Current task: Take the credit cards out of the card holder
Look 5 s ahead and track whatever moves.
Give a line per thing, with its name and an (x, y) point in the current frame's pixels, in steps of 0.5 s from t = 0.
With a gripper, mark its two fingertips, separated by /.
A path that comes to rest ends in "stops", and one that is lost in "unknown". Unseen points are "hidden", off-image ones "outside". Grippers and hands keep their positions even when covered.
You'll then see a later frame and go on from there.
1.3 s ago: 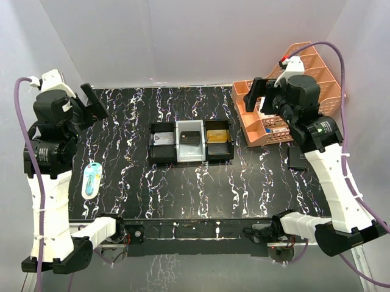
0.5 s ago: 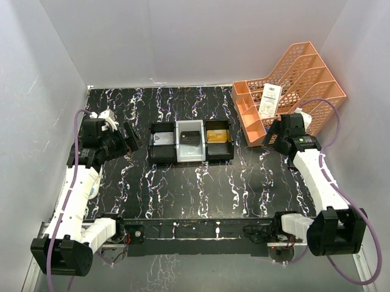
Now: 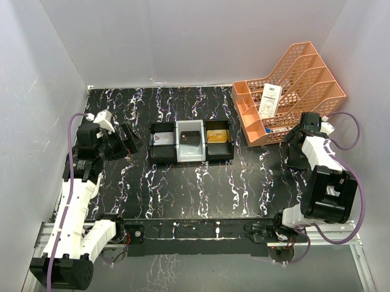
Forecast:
black card holder: (297, 158) (289, 164) (281, 170) (273, 176) (261, 178) (250, 180) (237, 180) (229, 181) (226, 182) (221, 182) (217, 183)
robot's left gripper: (125, 149)/(144, 142) (125, 148)/(144, 141) (126, 147)/(144, 141) (130, 146)/(147, 140) (134, 147)/(150, 141) (147, 151)/(158, 146) (155, 161)/(165, 156) (189, 174)/(203, 172) (200, 178)/(214, 178) (188, 168)/(205, 168) (163, 166)/(182, 162)
robot's right gripper: (289, 143)/(304, 159) (296, 142)/(309, 157) (293, 150)/(305, 163) (270, 161)/(282, 174) (274, 157)/(288, 170) (252, 171)/(262, 179) (229, 184)/(238, 188) (236, 173)/(246, 179) (233, 177)/(238, 180) (230, 177)/(231, 178) (221, 167)/(223, 167)

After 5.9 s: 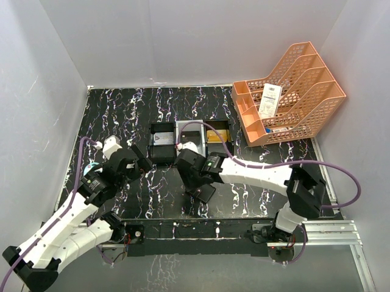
robot's left gripper: (130, 173)/(150, 161) (144, 168)/(163, 158) (167, 183)/(180, 177) (181, 191)/(191, 189) (188, 190)/(194, 190) (189, 191)/(194, 191) (188, 191)/(196, 191) (189, 190)/(191, 190) (175, 194)/(178, 194) (174, 193)/(184, 193) (179, 193)/(183, 192)
robot's right gripper: (188, 185)/(199, 181) (203, 182)/(214, 181) (201, 189)/(209, 188) (203, 196)/(209, 197) (201, 190)/(209, 192) (202, 193)/(204, 194) stops

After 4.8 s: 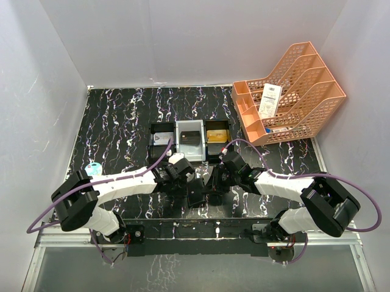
robot's left gripper: (178, 192)/(184, 192) (180, 192)/(182, 192) (183, 188)/(185, 188) (188, 186)/(190, 186) (196, 185)/(197, 185) (196, 182)/(197, 182) (182, 185)/(183, 185) (165, 195)/(167, 195) stops
robot's right gripper: (203, 191)/(204, 191) (202, 191)/(206, 192) (198, 185)/(207, 187) (194, 187)/(203, 190) (195, 184)/(207, 188) (200, 179)/(214, 184) (201, 181)/(214, 185) (200, 186)/(209, 189) (199, 188)/(206, 191) (196, 188)/(200, 189) (182, 188)/(187, 189)

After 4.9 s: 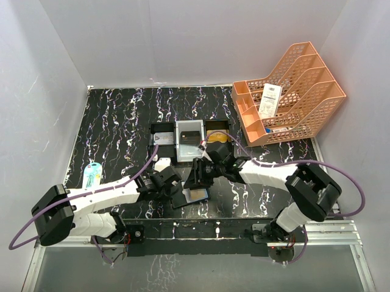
robot's left gripper: (165, 196)/(167, 196) (165, 196)/(167, 196) (165, 196)/(166, 196) (167, 195)/(168, 195) (167, 194)/(168, 194) (167, 194)/(169, 193) (165, 193)/(166, 193) (156, 197)/(162, 196) (167, 185)/(176, 183) (173, 192)/(176, 191) (170, 194)/(173, 194)
robot's right gripper: (184, 187)/(189, 188) (175, 197)/(183, 198) (179, 183)/(192, 183) (179, 188)/(187, 189) (195, 171)/(206, 175) (191, 185)/(197, 188) (179, 189)/(185, 191) (176, 192)/(182, 194) (180, 192)/(182, 193) (180, 191)/(182, 192) (185, 180)/(194, 183)

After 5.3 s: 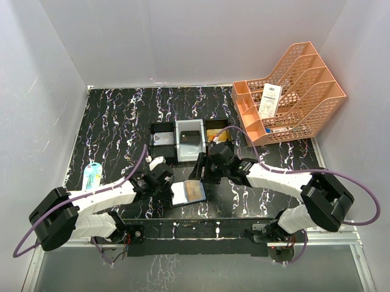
robot's left gripper: (170, 195)/(172, 194) (170, 195)/(172, 194) (170, 195)/(173, 194) (170, 195)/(173, 195) (169, 195)/(172, 195) (164, 193)/(168, 192) (171, 186)/(179, 184) (175, 186)/(183, 184) (173, 194)/(176, 193) stops
robot's right gripper: (190, 178)/(201, 181) (192, 186)/(201, 188) (193, 188)/(199, 189) (188, 187)/(193, 188) (181, 187)/(187, 189) (172, 189)/(179, 190) (181, 183)/(188, 184) (182, 186)/(188, 188) (182, 189)/(187, 190) (184, 189)/(188, 190) (182, 192)/(186, 193)

